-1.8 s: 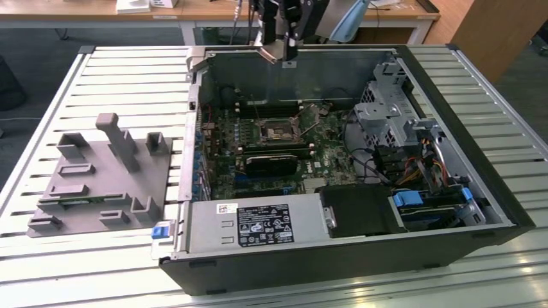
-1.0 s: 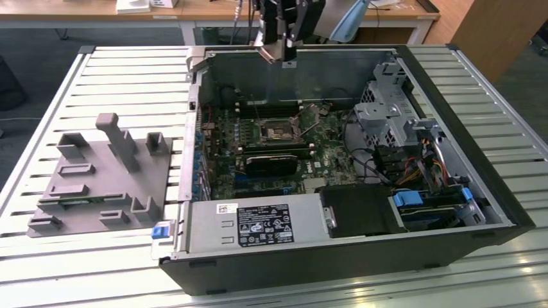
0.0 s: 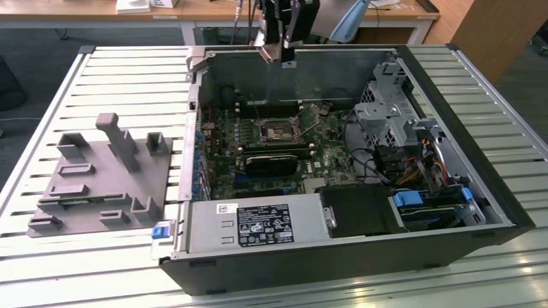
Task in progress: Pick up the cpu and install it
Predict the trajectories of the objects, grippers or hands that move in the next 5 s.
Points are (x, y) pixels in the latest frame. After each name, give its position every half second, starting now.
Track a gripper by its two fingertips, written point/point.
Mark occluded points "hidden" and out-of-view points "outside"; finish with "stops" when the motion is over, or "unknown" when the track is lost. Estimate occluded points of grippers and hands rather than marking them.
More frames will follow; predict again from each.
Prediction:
silver square CPU: (277, 52) (277, 52) (277, 53) (277, 53) (277, 54) (277, 55) (277, 59) (276, 63) (276, 68) stops
gripper: (284, 79)/(271, 63) (283, 79)/(272, 63) (282, 80)/(273, 63) (281, 81)/(274, 64) (280, 81)/(274, 64) (280, 83)/(274, 66) (279, 87)/(274, 70) (279, 91)/(274, 74) (279, 95)/(273, 78) stops

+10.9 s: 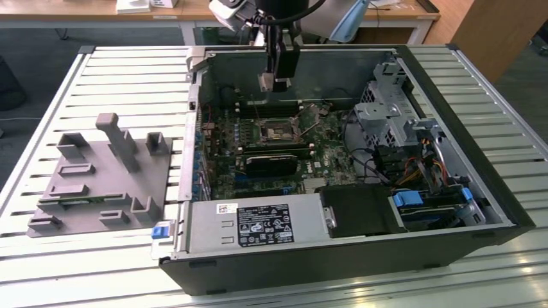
silver square CPU: (276, 81) (276, 82) (276, 82) (276, 83) (276, 84) (276, 85) (275, 86) (275, 88) (275, 90) stops
gripper: (279, 107)/(273, 90) (279, 108)/(273, 91) (279, 108)/(273, 91) (278, 109)/(273, 92) (278, 109)/(273, 92) (278, 110)/(273, 93) (278, 111)/(273, 94) (278, 113)/(273, 96) (278, 114)/(273, 97) (278, 118)/(273, 101) (278, 119)/(273, 102)

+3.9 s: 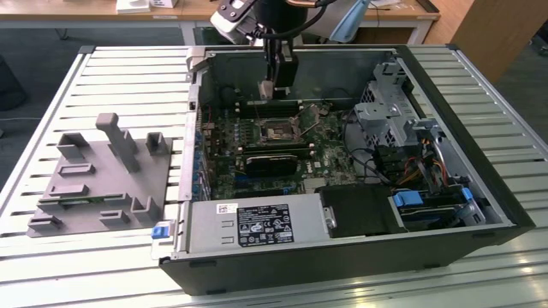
silver square CPU: (275, 89) (275, 92) (275, 93) (275, 95) (275, 96) (275, 97) (275, 98) (275, 98) (275, 100) stops
gripper: (278, 114)/(273, 97) (278, 117)/(273, 100) (278, 118)/(273, 102) (278, 120)/(273, 103) (278, 121)/(273, 104) (278, 121)/(273, 105) (278, 122)/(273, 105) (278, 123)/(273, 106) (278, 124)/(273, 107) stops

